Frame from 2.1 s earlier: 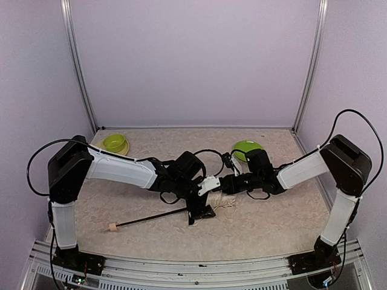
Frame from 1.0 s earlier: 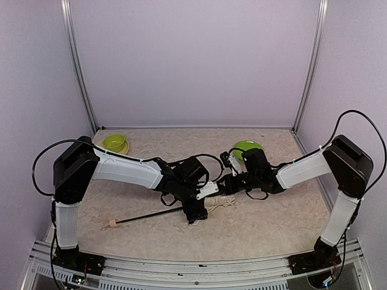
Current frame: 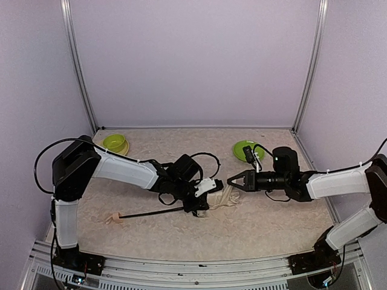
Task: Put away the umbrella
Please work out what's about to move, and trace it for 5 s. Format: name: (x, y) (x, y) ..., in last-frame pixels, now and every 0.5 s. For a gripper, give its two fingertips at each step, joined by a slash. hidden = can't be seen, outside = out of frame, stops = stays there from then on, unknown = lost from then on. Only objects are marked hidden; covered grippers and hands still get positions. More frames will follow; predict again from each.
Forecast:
beige folding umbrella: (186, 205) (189, 202) (190, 198) (187, 196) (185, 199) (186, 202) (187, 202) (185, 199) (182, 197) (183, 188) (184, 171)
robot's left gripper: (205, 205)/(206, 210) (211, 200)/(212, 205) (210, 193)/(211, 199) (205, 193)/(205, 199) (203, 196)/(203, 202) (204, 203)/(204, 210) (203, 198)/(203, 205) (199, 194)/(200, 201) (197, 194)/(198, 200) (195, 188)/(197, 194) (198, 163)/(200, 170)
robot's right gripper: (228, 180)/(228, 180) (218, 170)/(218, 170) (208, 165)/(208, 165) (207, 171)/(207, 171) (206, 182)/(206, 182) (211, 197)/(212, 197) (219, 200)/(220, 200) (232, 190)/(236, 187) (238, 185)/(242, 180) (226, 197)/(231, 189) (221, 187)/(223, 174)

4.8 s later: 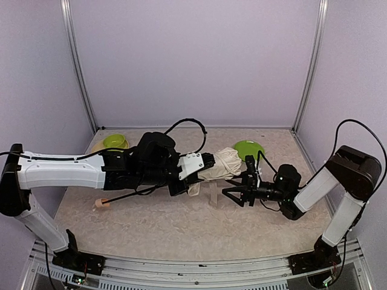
beige folding umbrella: (184, 178) (184, 163) (184, 154) (176, 151) (161, 148) (170, 163) (192, 180) (194, 188) (190, 206) (188, 204) (190, 201)
robot's left gripper: (199, 172)/(201, 178) (199, 152)/(201, 160) (198, 146)/(201, 153) (189, 136)/(193, 142) (172, 135)/(175, 140) (192, 157)/(195, 162) (214, 174)/(216, 180) (212, 188)/(213, 194) (209, 205)/(209, 212) (201, 189)/(205, 212) (212, 189)/(211, 215)
robot's right gripper: (223, 190)/(226, 179) (215, 177)/(218, 164) (210, 181)/(211, 178) (211, 181)/(211, 181) (208, 190)/(208, 190) (204, 166)/(204, 166) (223, 142)/(223, 142) (213, 162)/(213, 162) (211, 191)/(211, 191) (211, 187)/(211, 187) (212, 186)/(212, 186)

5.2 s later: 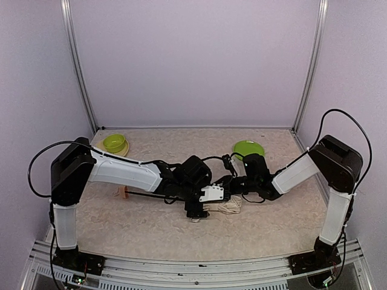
beige folding umbrella: (190, 201) (193, 199) (192, 198) (188, 198) (183, 199) (178, 199) (171, 200) (174, 204) (176, 205) (177, 205) (178, 202)
robot's left gripper: (210, 191)/(209, 215) (212, 198)/(210, 211) (213, 200)/(212, 208) (198, 196)/(199, 203) (186, 145)/(187, 153) (188, 170)/(186, 181) (183, 202)/(178, 210) (192, 208)/(188, 217) (199, 208)/(194, 217) stops
robot's right gripper: (212, 186)/(212, 186) (214, 188)/(214, 188) (216, 189)/(219, 190) (237, 164)/(243, 164) (232, 166)/(233, 156) (214, 176)/(212, 161) (232, 169)/(236, 152) (226, 204)/(228, 183) (218, 203)/(220, 186) (210, 210)/(209, 196) (205, 200)/(205, 200)

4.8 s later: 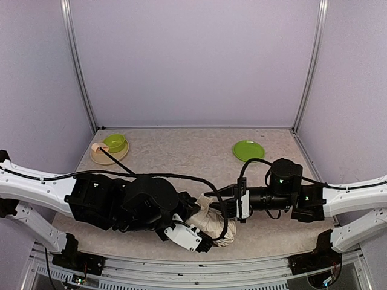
beige folding umbrella: (178, 204) (178, 200) (177, 199) (169, 197) (169, 197) (170, 196) (173, 198) (178, 186) (185, 181) (184, 185) (181, 188)
robot's left gripper: (198, 208)/(193, 218) (200, 199)/(196, 209) (198, 200)/(194, 209) (193, 201)/(188, 208) (193, 200)/(188, 207) (193, 201)/(188, 208) (198, 198)/(194, 206) (197, 188)/(196, 199) (196, 178)/(195, 189) (197, 180)/(195, 191) (195, 173)/(195, 183)
robot's right gripper: (205, 204)/(205, 196) (212, 193)/(212, 193) (230, 175)/(231, 172) (214, 195)/(217, 173) (197, 201)/(198, 180) (197, 196)/(197, 196) (211, 186)/(211, 185) (229, 184)/(230, 179) (227, 189)/(223, 171) (215, 190)/(214, 187) (211, 183)/(211, 183)

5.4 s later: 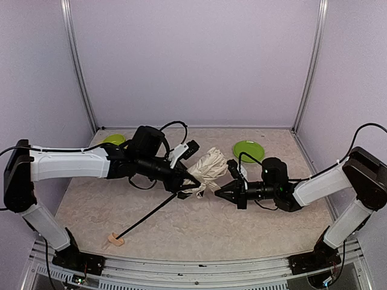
beige folding umbrella: (179, 191) (189, 205) (188, 209) (188, 209) (185, 201) (186, 192) (190, 200) (194, 206) (195, 207) (196, 207) (187, 199)
robot's left gripper: (194, 178)/(198, 182) (208, 193)/(214, 198) (203, 195)/(212, 205) (199, 198)/(208, 214) (203, 201)/(205, 205) (193, 181)/(197, 185) (205, 188)/(208, 193) (213, 197)/(216, 203) (213, 201)/(214, 208) (213, 202)/(215, 208) (201, 196)/(203, 202)
robot's right gripper: (215, 194)/(215, 194) (225, 210)/(225, 210) (221, 211)/(221, 211) (219, 211)/(219, 211) (222, 211)/(222, 211) (218, 205)/(218, 205) (219, 200)/(219, 200) (224, 193)/(224, 193) (223, 197)/(223, 197) (220, 189)/(222, 189) (231, 136)/(239, 134)

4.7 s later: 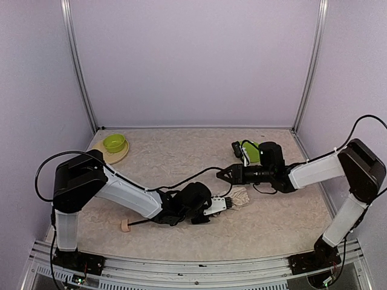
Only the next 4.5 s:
beige folding umbrella: (196, 208) (181, 172) (173, 134) (167, 147) (163, 149) (165, 148) (179, 144) (208, 124) (220, 105) (218, 166)
robot's left gripper: (211, 202)/(212, 208) (193, 162)/(198, 168) (179, 122)/(184, 127) (177, 137)/(183, 142) (168, 137)/(175, 141) (167, 136)/(174, 141) (177, 130)/(198, 153) (161, 111)/(180, 127) (133, 113)/(153, 123) (127, 125)/(148, 133)
robot's right gripper: (218, 174)/(221, 175) (241, 126)/(256, 120) (184, 106)/(198, 88) (156, 116)/(172, 102) (149, 116)/(172, 109) (152, 116)/(162, 112) (162, 123)/(169, 115) (194, 103)/(200, 96) (220, 36)/(227, 32) (201, 196)/(205, 190)

